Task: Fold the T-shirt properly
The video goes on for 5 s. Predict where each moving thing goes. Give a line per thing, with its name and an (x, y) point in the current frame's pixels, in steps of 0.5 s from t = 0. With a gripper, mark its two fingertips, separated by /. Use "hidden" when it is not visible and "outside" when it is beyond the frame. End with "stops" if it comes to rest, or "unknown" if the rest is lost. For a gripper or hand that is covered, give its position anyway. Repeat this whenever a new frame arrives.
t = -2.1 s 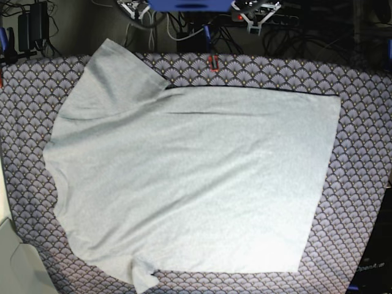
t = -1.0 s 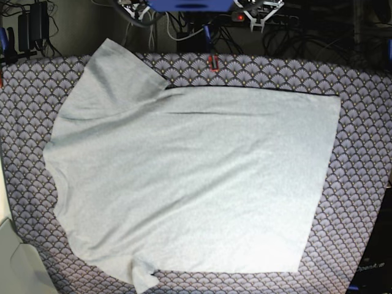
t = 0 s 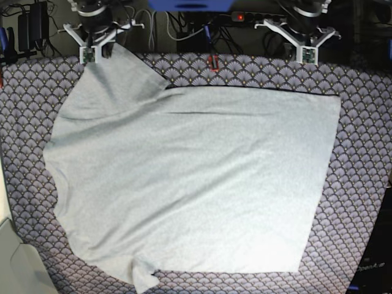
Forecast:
light grey T-shirt: (185, 173) (185, 173) (185, 173) (185, 173) (185, 173) (185, 173) (184, 174) (183, 186) (181, 206) (178, 218) (176, 219)
robot's left gripper: (289, 59)/(289, 59) (328, 75)/(307, 78) (360, 81)/(342, 89) (365, 89)/(347, 98) (352, 90)/(337, 101) (339, 107)/(328, 115) (330, 108)/(329, 109) (333, 144)/(332, 145) (319, 190)/(318, 191) (315, 220)/(315, 220) (317, 247)/(316, 248)
robot's right gripper: (110, 54)/(109, 54) (87, 100)/(70, 97) (89, 93)/(75, 87) (107, 88)/(94, 83) (108, 84)/(107, 83) (107, 84)/(106, 83) (106, 87)/(105, 86) (90, 126)/(88, 126) (79, 170)/(78, 170) (81, 197)/(80, 197) (80, 212)/(79, 211)

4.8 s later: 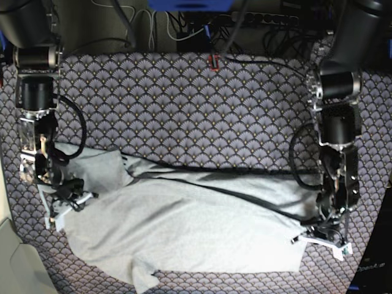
light grey T-shirt: (177, 219) (175, 219) (176, 220) (175, 220) (175, 221) (175, 221) (175, 221) (176, 220) (177, 219) (179, 214) (184, 194)
robot's left gripper: (311, 240)/(310, 240) (309, 251)/(308, 251) (315, 245)/(314, 246) (326, 239)/(314, 244) (325, 198)/(312, 202) (318, 187)/(305, 192) (316, 185)/(306, 188) (316, 186)/(314, 187) (319, 186)/(318, 186) (322, 181)/(320, 182) (337, 158)/(336, 158)
robot's right gripper: (82, 206)/(81, 206) (73, 211)/(72, 211) (79, 213)/(78, 213) (83, 216)/(72, 214) (79, 202)/(63, 201) (81, 199)/(65, 199) (77, 197)/(61, 196) (52, 183)/(37, 179) (56, 166)/(42, 162) (53, 157)/(51, 156) (57, 136)/(55, 137)

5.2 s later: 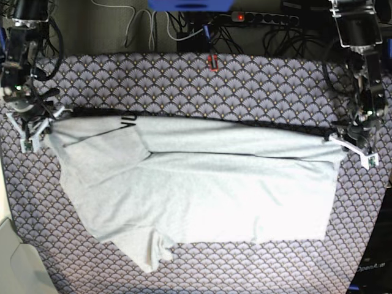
light grey T-shirt: (187, 183) (190, 154) (193, 138) (192, 137) stops
robot's left gripper: (345, 149)/(343, 149) (353, 104)/(351, 104) (357, 87)/(356, 88) (367, 86)/(350, 91) (375, 104)/(357, 109) (384, 149)/(368, 158) (365, 174)/(350, 185) (364, 168)/(350, 178) (361, 175)/(345, 184) (361, 175)/(345, 184) (362, 184)/(346, 193)
robot's right gripper: (51, 130)/(49, 131) (50, 89)/(48, 90) (54, 77)/(52, 78) (53, 71)/(43, 74) (23, 73)/(9, 75) (21, 148)/(6, 149) (61, 185)/(46, 187) (94, 196)/(76, 199) (95, 194)/(78, 196) (97, 184)/(80, 187) (89, 183)/(88, 183)

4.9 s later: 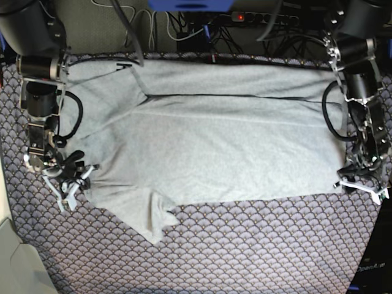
light grey T-shirt: (190, 136) (190, 136) (190, 136) (190, 136) (191, 135) (193, 130) (193, 124) (192, 111) (191, 108) (189, 104) (188, 102)
robot's left gripper: (362, 180)/(346, 189) (348, 180)/(332, 188) (345, 180)/(329, 187) (340, 182)/(334, 185) (338, 187)/(337, 187) (348, 186)/(347, 186) (363, 173)/(362, 173) (357, 152)/(356, 152) (354, 144)/(353, 145) (348, 133)/(347, 134) (347, 122)/(346, 122)
robot's right gripper: (89, 184)/(88, 184) (89, 182)/(88, 183) (89, 182)/(88, 183) (89, 182)/(88, 183) (89, 183)/(87, 183) (83, 176)/(82, 177) (84, 158)/(82, 159) (76, 143)/(75, 144) (62, 128)/(60, 128) (63, 121)/(61, 122) (64, 106)/(63, 107)

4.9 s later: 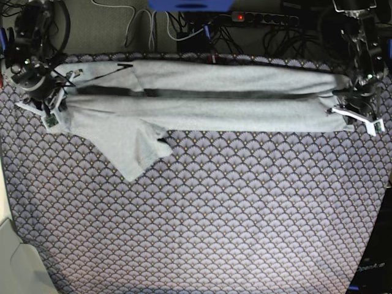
robot's left gripper: (347, 123)/(346, 124) (351, 113)/(343, 117) (352, 113)/(342, 118) (350, 116)/(339, 121) stops
robot's right gripper: (64, 108)/(63, 109) (65, 100)/(64, 101) (66, 89)/(54, 95) (45, 100)/(29, 107) (91, 147)/(73, 160) (117, 154)/(99, 167) (132, 155)/(115, 166) (133, 155)/(116, 165) (123, 158)/(122, 159) (111, 145)/(110, 146) (89, 119)/(87, 120)

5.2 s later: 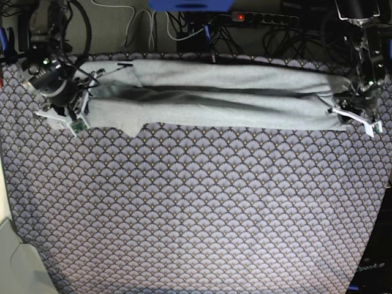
robot's right gripper: (85, 112)/(84, 113) (83, 96)/(82, 96) (79, 93)/(78, 94) (76, 86)/(74, 86) (75, 86)/(74, 87) (77, 92)/(76, 93) (77, 95)/(76, 95) (77, 95)/(76, 96) (81, 90)/(70, 96) (63, 96)/(48, 103) (68, 92)/(53, 98)

